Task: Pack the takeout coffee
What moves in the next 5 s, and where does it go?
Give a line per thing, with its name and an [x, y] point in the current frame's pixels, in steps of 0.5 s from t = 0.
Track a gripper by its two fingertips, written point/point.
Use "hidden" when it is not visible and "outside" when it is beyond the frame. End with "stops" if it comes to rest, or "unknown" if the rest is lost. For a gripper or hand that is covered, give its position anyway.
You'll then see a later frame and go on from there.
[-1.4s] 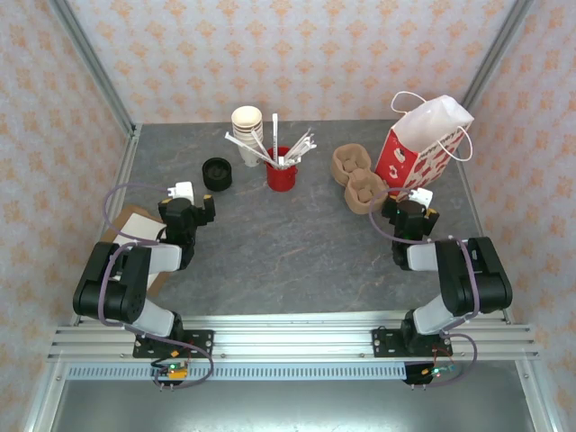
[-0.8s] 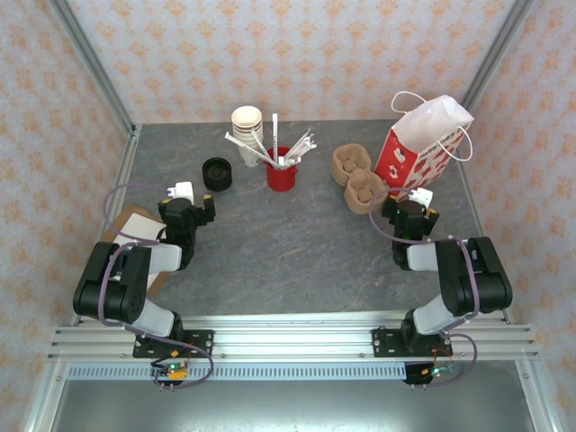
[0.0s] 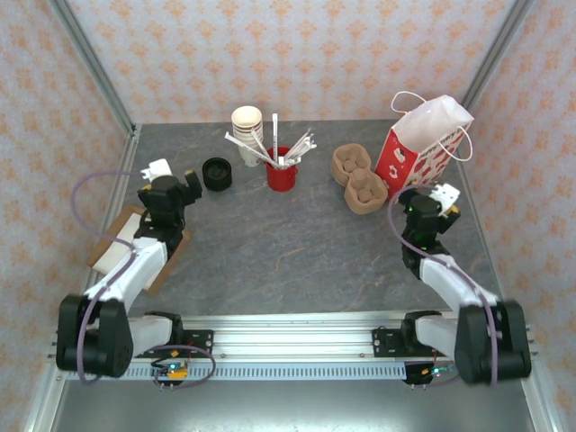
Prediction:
robot's left gripper: [155, 186]/[187, 175] [188, 194]/[213, 185] [192, 171]/[207, 164] [209, 108]/[221, 102] [229, 119]/[236, 118] [230, 118]/[233, 117] [227, 109]/[229, 109] [232, 109]/[233, 109] [231, 109]/[234, 109] [232, 112]/[237, 113] [233, 105]/[242, 105]
robot's right gripper: [419, 186]/[448, 204] [362, 174]/[391, 180] [332, 163]/[359, 162] [324, 169]/[349, 168] [323, 170]/[349, 168] [322, 171]/[348, 170] [322, 175]/[347, 174] [320, 178]/[345, 177] stops

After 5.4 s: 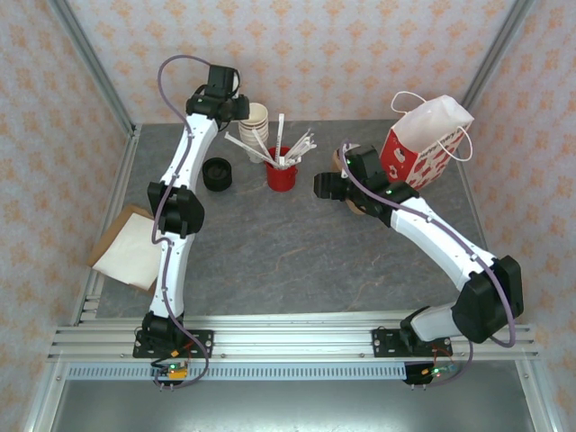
brown paper cup: [254, 121] [254, 121] [254, 120] [254, 120] [260, 144] [266, 168] [272, 192] [286, 223] [294, 242] stops
robot's left gripper: [235, 107]/[242, 107] [237, 111]/[242, 110] [238, 109]/[241, 109] [239, 108]/[239, 108] [239, 106]/[239, 106] [220, 61]/[220, 61] [257, 176]/[257, 176] [280, 231]/[281, 231] [261, 206]/[277, 210] [189, 177]/[203, 172] [198, 171]/[209, 167]
robot's right gripper: [319, 182]/[344, 181] [319, 183]/[343, 182] [316, 187]/[340, 186] [316, 189]/[340, 187] [316, 189]/[340, 188] [321, 183]/[345, 181] [348, 170]/[376, 170] [354, 185]/[382, 186] [349, 186]/[376, 187] [330, 187]/[356, 184] [327, 190]/[353, 187]

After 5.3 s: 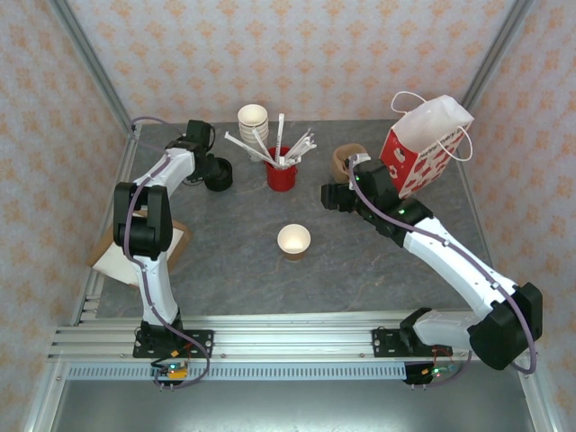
black cup lid: [218, 170] [219, 170] [219, 170] [219, 168] [215, 160] [225, 155] [234, 150] [244, 145] [244, 146] [260, 167] [287, 212]
robot's left gripper: [202, 174]/[208, 173] [203, 174]/[208, 172] [203, 170]/[208, 168] [204, 171]/[207, 171] [202, 165]/[203, 165] [204, 155]/[204, 155] [238, 152]/[238, 152] [243, 152]/[243, 152] [245, 153]/[245, 153] [242, 166]/[248, 157] [217, 190]/[236, 183]
robot's right gripper: [327, 190]/[353, 187] [327, 190]/[353, 187] [327, 190]/[353, 187] [327, 190]/[353, 187] [326, 189]/[352, 187] [293, 159]/[313, 168] [257, 133]/[265, 153] [247, 131]/[254, 151] [247, 135]/[252, 151] [263, 144]/[272, 155] [285, 233]/[303, 224]

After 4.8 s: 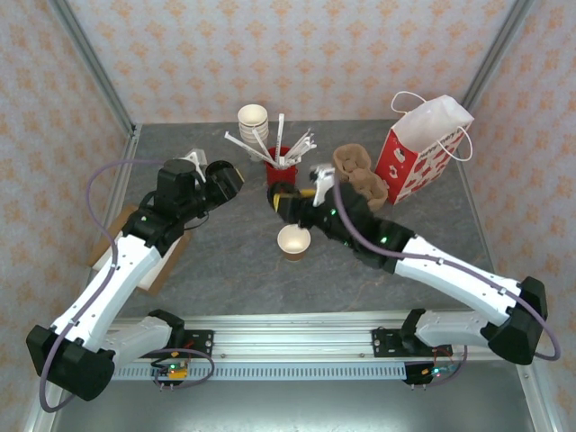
black cup lid: [284, 196] [293, 237] stops
robot's left gripper: [225, 186]/[239, 177] [213, 193]/[233, 187] [213, 193]/[233, 187] [213, 193]/[233, 187] [213, 193]/[233, 188] [214, 194]/[234, 188] [215, 195]/[235, 190] [216, 197]/[236, 193] [216, 200]/[236, 195] [216, 208]/[236, 203] [216, 208]/[236, 203]
robot's right gripper: [281, 196]/[300, 193] [287, 237]/[304, 227] [287, 238]/[303, 228] [288, 239]/[305, 229] [288, 238]/[305, 229] [288, 239]/[305, 230] [285, 240]/[302, 231] [285, 239]/[302, 231] [287, 240]/[304, 233] [286, 241]/[304, 236] [287, 242]/[310, 235]

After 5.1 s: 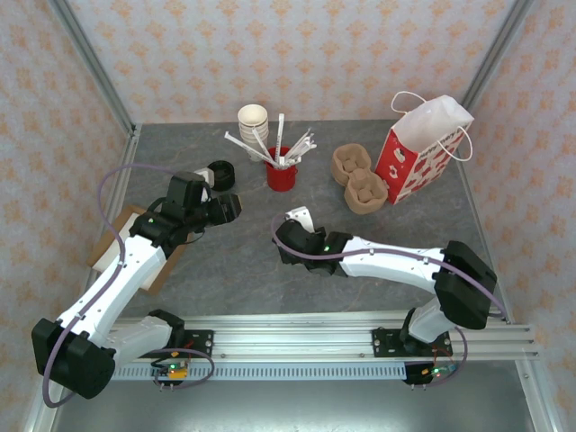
brown paper cup: hidden [300, 247] [300, 247] [300, 247] [300, 247] [300, 247] [300, 247] [298, 247] [292, 247] [283, 248] [272, 249]
black cup lid: [293, 239] [300, 241] [300, 241] [300, 241] [300, 241] [300, 241] [300, 241] [298, 241] [292, 243] [283, 244] [272, 245]
robot's left gripper: [216, 208]/[236, 203] [215, 208]/[237, 203] [221, 212]/[243, 208] [221, 212]/[243, 208] [226, 204]/[248, 200] [240, 205]/[263, 205] [282, 210]/[304, 219] [326, 222]/[339, 242] [314, 227]/[321, 247] [284, 229]/[292, 248] [280, 226]/[290, 245]
robot's right gripper: [288, 243]/[312, 235] [290, 236]/[320, 225] [329, 193]/[361, 192] [337, 191]/[365, 189] [372, 139]/[400, 140] [439, 131]/[469, 143] [450, 143]/[460, 148] [456, 142]/[463, 145] [457, 145]/[460, 147] [468, 142]/[469, 143] [457, 131]/[479, 142]

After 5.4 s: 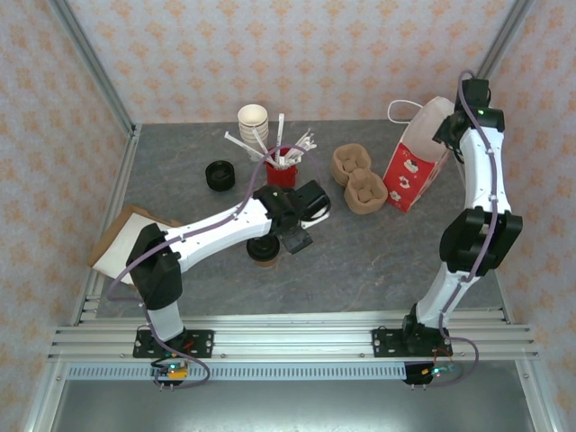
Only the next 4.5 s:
red and white paper bag: [423, 154] [450, 139] [405, 155] [359, 206] [326, 212] [320, 215] [320, 225] [314, 228] stops
robot's left gripper: [286, 222]/[298, 241] [283, 214]/[297, 232] [246, 181]/[269, 192] [200, 178]/[228, 182] [203, 182]/[230, 186] [204, 183]/[231, 187] [206, 183]/[233, 188] [206, 183]/[233, 188] [212, 184]/[238, 189] [222, 185]/[248, 189]
robot's right gripper: [446, 139]/[467, 149] [476, 136]/[476, 136] [444, 131]/[445, 132] [380, 185]/[380, 185] [342, 193]/[342, 193] [346, 187]/[346, 187] [341, 197]/[341, 197] [329, 198]/[330, 198] [348, 166]/[374, 165] [362, 163]/[381, 166]

